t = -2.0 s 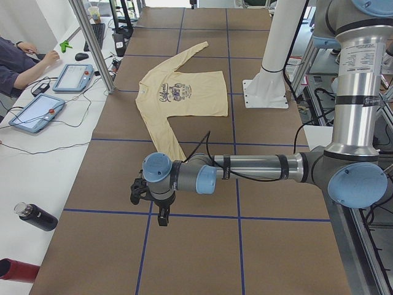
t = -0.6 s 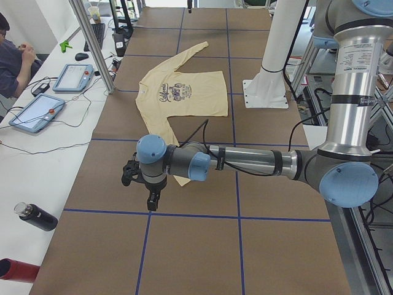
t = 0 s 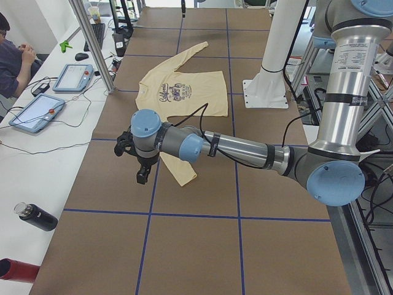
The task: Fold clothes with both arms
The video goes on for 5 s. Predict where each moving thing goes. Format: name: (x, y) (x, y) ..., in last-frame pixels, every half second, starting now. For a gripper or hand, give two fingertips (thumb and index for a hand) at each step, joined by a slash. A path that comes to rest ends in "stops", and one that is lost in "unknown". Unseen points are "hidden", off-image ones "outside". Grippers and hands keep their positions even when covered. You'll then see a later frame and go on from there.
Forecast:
robot's left gripper: (145, 181)/(154, 161) (138, 170)/(149, 152) (137, 167)/(148, 150) stops
robot's right gripper: (184, 18)/(184, 13) (184, 28)/(182, 23) (189, 34)/(189, 30) (196, 39)/(197, 34) (202, 43)/(201, 38) (204, 45)/(203, 40) (204, 46)/(204, 41) stops

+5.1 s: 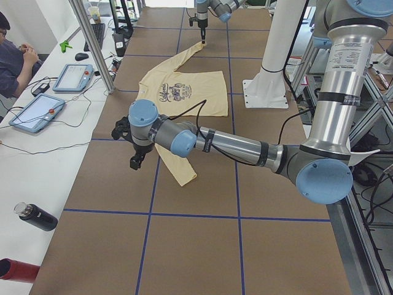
human hand on the left: (23, 47)/(27, 47) (23, 47)/(27, 47) (23, 48)/(27, 48) (23, 48)/(27, 48) (23, 48)/(28, 49) (25, 50)/(29, 49) (27, 51)/(31, 49) (29, 52)/(34, 51) (30, 52)/(34, 51) (27, 50)/(31, 49) (24, 49)/(28, 48)
human hand on the right: (26, 50)/(29, 46) (26, 50)/(29, 46) (26, 50)/(29, 46) (26, 50)/(29, 46) (27, 50)/(29, 46) (29, 51)/(32, 48) (33, 53)/(36, 50) (43, 58)/(48, 58) (46, 59)/(51, 60) (36, 54)/(40, 52) (27, 49)/(29, 45)
robot's left gripper: (138, 166)/(150, 149) (138, 168)/(150, 150) (139, 170)/(150, 152) (138, 174)/(149, 155) (137, 182)/(147, 164) (135, 186)/(145, 168) (131, 188)/(141, 169) (128, 194)/(139, 175) (128, 196)/(138, 177) (128, 197)/(138, 178) (130, 190)/(137, 171)
robot's right gripper: (204, 44)/(204, 43) (196, 34)/(196, 34) (182, 27)/(182, 27) (165, 27)/(165, 27) (159, 38)/(159, 38) (159, 60)/(159, 60) (154, 77)/(154, 77) (156, 90)/(156, 90) (158, 95)/(158, 92) (159, 94)/(158, 87) (163, 87)/(162, 79)

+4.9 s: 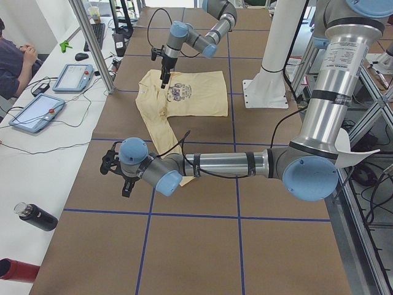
yellow long-sleeve shirt: (175, 104) (175, 104) (175, 104) (175, 104) (175, 104) (175, 104) (175, 104) (175, 103) (175, 102) (176, 99) (177, 96)
robot's left gripper: (129, 191)/(136, 171) (150, 180)/(154, 162) (174, 179)/(175, 162) (183, 184)/(183, 168) (184, 188)/(184, 174) (184, 187)/(184, 176) (184, 182)/(184, 179) (185, 173)/(185, 172) (185, 152)/(185, 152) (164, 112)/(164, 112) (157, 73)/(157, 73)
robot's right gripper: (163, 88)/(162, 80) (167, 75)/(168, 66) (178, 58)/(178, 50) (187, 50)/(185, 41) (189, 49)/(188, 40) (190, 48)/(188, 40) (189, 48)/(188, 40) (190, 48)/(188, 39) (195, 44)/(194, 36) (199, 41)/(198, 33) (200, 41)/(198, 34)

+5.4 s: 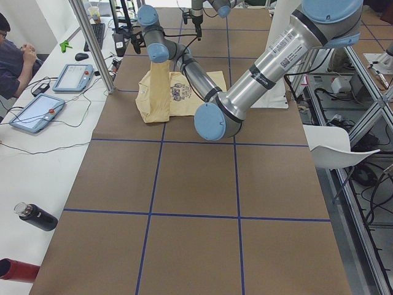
robot's left gripper: (160, 56)/(160, 56) (161, 58)/(160, 57) (163, 62)/(163, 62) (171, 69)/(170, 69) (174, 72)/(172, 65) (176, 71)/(172, 59) (178, 78)/(175, 65) (185, 83)/(184, 70) (190, 81)/(188, 67) (191, 77)/(189, 64) (191, 77)/(189, 63)
robot's right gripper: (200, 41)/(197, 33) (199, 40)/(197, 33) (199, 41)/(197, 33) (198, 42)/(196, 34) (198, 42)/(197, 34) (198, 42)/(196, 35) (197, 45)/(196, 38) (205, 57)/(205, 52) (215, 68)/(215, 62) (219, 73)/(219, 67) (220, 74)/(219, 69)

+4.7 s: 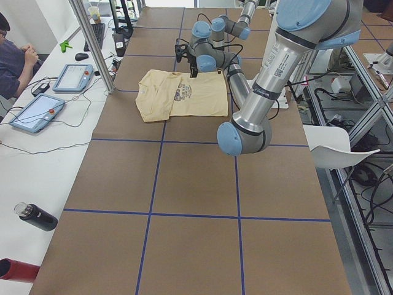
human hand on the left: (25, 49)/(29, 49) (25, 49)/(29, 48) (25, 49)/(29, 47) (25, 49)/(29, 47) (25, 49)/(29, 48) (25, 49)/(30, 48) (25, 49)/(30, 48) (26, 40)/(30, 38) (27, 32)/(28, 26) (30, 25)/(26, 15) (30, 24)/(26, 13)
robot's left gripper: (191, 77)/(189, 63) (191, 77)/(189, 63) (191, 77)/(189, 63) (191, 77)/(189, 63) (191, 77)/(189, 63) (191, 76)/(189, 62) (196, 82)/(193, 69) (211, 103)/(208, 90) (222, 113)/(219, 101) (224, 115)/(221, 105) (225, 117)/(222, 108)

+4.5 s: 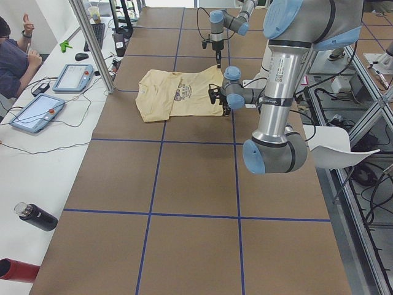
human hand on the left: (30, 25)/(26, 14) (30, 24)/(26, 13) (30, 24)/(27, 11) (29, 23)/(25, 11) (28, 23)/(24, 12) (28, 24)/(23, 13) (28, 24)/(23, 13) (28, 24)/(24, 13) (30, 26)/(29, 16) (34, 29)/(36, 21) (37, 32)/(42, 26)
human hand on the right: (31, 53)/(34, 50) (34, 54)/(38, 52) (37, 55)/(41, 53) stops
robot's left gripper: (224, 115)/(221, 105) (225, 117)/(222, 108) (225, 116)/(223, 110) (224, 110)/(223, 108) (223, 109)/(223, 109) (223, 112)/(222, 110) (224, 116)/(221, 108) (225, 117)/(223, 110) (225, 117)/(223, 111) (225, 116)/(224, 112) (225, 114)/(224, 114)

